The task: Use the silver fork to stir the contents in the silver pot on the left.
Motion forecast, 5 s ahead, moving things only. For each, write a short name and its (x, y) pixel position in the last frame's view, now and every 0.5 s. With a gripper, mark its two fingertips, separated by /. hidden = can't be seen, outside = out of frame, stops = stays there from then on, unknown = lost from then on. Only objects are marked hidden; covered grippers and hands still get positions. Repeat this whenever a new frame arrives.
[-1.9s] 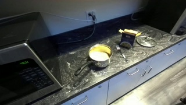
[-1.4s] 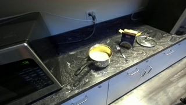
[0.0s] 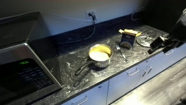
silver fork: (121, 53) (121, 53) (121, 53) (121, 53) (121, 53) (121, 53) (121, 53) (121, 53) (122, 52) (123, 51) (134, 48)
gripper: (163, 51)/(149, 52) (156, 55)/(143, 58) (150, 51)/(137, 54) (137, 49)/(125, 52) (130, 52)/(120, 55) (130, 53)/(120, 55) (130, 54)/(120, 56) (129, 55)/(120, 57) (127, 57)/(123, 57) (126, 56)/(124, 56) (138, 52)/(136, 52)

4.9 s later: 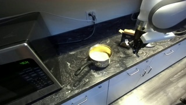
silver fork: (132, 48) (141, 51) (139, 54) (131, 58) (121, 58) (109, 54) (102, 41) (100, 44) (99, 47) (98, 49) (96, 50)
gripper: (136, 52)/(134, 52) (149, 55)/(147, 55) (150, 60)/(147, 60) (144, 62)/(140, 62) (116, 59)/(113, 57) (111, 56)/(109, 54) (102, 40)/(101, 38) (97, 41)/(97, 40) (97, 44)/(97, 43) (97, 45)/(97, 43) (95, 46)/(95, 45)

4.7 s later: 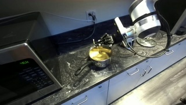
silver fork: (97, 50) (95, 50) (94, 52) (94, 52) (97, 50) (96, 49) (96, 50) (99, 52) (101, 51) (105, 50) (109, 49)
gripper: (96, 46)/(96, 45) (95, 46)/(94, 45) (93, 49)/(92, 48) (93, 50)/(93, 49) (96, 48)/(96, 47) (95, 47)/(95, 46) (95, 48)/(94, 47) (97, 51)/(96, 50) (99, 51)/(98, 49) (107, 52)/(105, 50) (111, 52)/(110, 50)

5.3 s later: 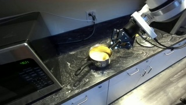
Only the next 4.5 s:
silver fork: (110, 47) (113, 42) (117, 36) (120, 36) (123, 40) (126, 44) (124, 49) (121, 52) (122, 56) (122, 56)
gripper: (111, 50)/(109, 48) (117, 45)/(115, 44) (119, 40)/(118, 40) (122, 40)/(121, 40) (131, 43)/(129, 43) (130, 46)/(129, 47) (129, 52)/(128, 52) (126, 54)/(125, 55) (128, 55)/(125, 58) (131, 48)/(124, 53)

